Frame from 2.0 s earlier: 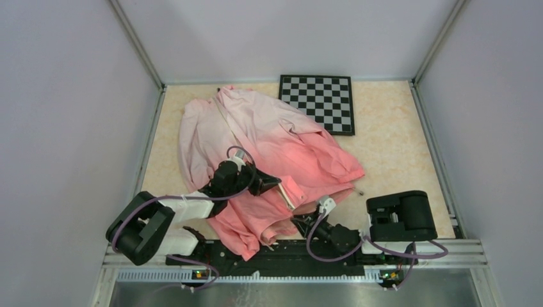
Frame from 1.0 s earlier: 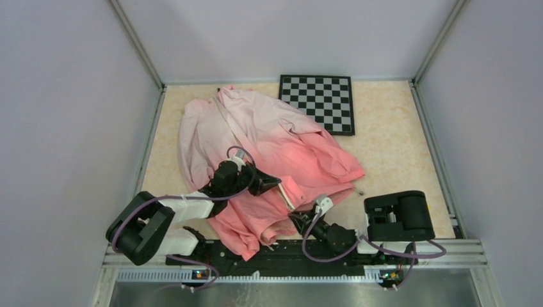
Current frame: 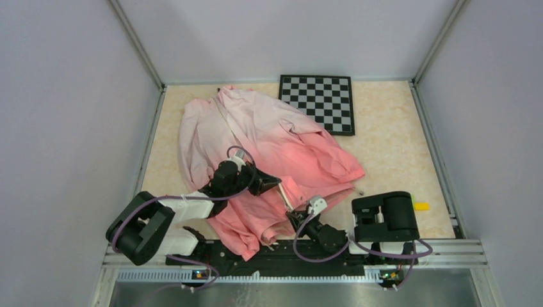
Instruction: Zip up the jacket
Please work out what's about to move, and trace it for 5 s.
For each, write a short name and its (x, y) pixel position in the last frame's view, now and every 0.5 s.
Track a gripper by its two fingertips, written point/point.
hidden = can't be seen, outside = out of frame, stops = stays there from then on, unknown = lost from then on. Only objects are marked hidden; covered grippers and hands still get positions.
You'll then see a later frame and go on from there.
robot's left gripper: (280, 180)/(280, 180) (278, 181)/(278, 181) (275, 184)/(275, 184) (273, 184)/(273, 184) (273, 185)/(273, 185) (264, 190)/(269, 186) (265, 195)/(271, 189) (274, 189)/(278, 179) (279, 189)/(282, 181) (281, 185)/(281, 185) (281, 188)/(281, 188)
robot's right gripper: (286, 212)/(286, 211) (293, 211)/(293, 211) (293, 208)/(293, 208) (293, 199)/(293, 199) (292, 201)/(292, 201) (292, 201)/(292, 201) (292, 200)/(292, 200) (292, 199)/(292, 199) (292, 199)/(292, 199) (293, 200)/(293, 200) (298, 197)/(298, 197)

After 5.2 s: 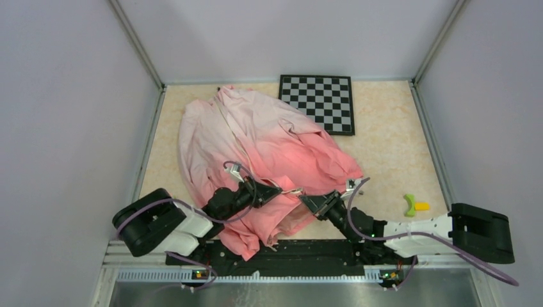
robot's right gripper: (301, 195)/(301, 196) (306, 195)/(306, 195) (297, 210)/(311, 202) (299, 211)/(301, 209) (293, 211)/(295, 208) (291, 214)/(294, 211) (292, 209)/(294, 207) (295, 203)/(296, 203) (303, 200)/(303, 200) stops

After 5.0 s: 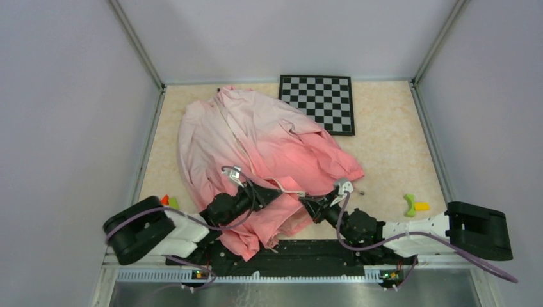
robot's left gripper: (278, 193)/(281, 191) (268, 195)/(276, 192) (290, 180)/(304, 180) (295, 191)/(307, 193) (298, 192)/(307, 194) (295, 191)/(303, 193) (295, 192)/(302, 194) (297, 194)/(301, 195) (298, 194)/(298, 194) (295, 195)/(295, 195) (266, 183)/(266, 183)

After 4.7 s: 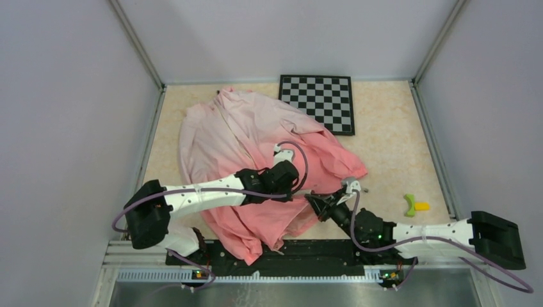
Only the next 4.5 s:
robot's left gripper: (289, 194)/(289, 194) (252, 169)/(252, 169) (223, 134)/(223, 134) (207, 109)/(207, 109) (194, 98)/(194, 98) (197, 96)/(198, 96) (187, 92)/(209, 91) (229, 99)/(245, 99) (201, 89)/(222, 117) (187, 87)/(214, 119)
robot's right gripper: (307, 194)/(307, 194) (307, 192)/(307, 192) (305, 191)/(305, 191) (305, 190)/(306, 190) (305, 191)/(305, 191) (305, 192)/(305, 192) (296, 194)/(314, 186) (306, 167)/(331, 158) (316, 114)/(350, 103) (338, 89)/(376, 81)

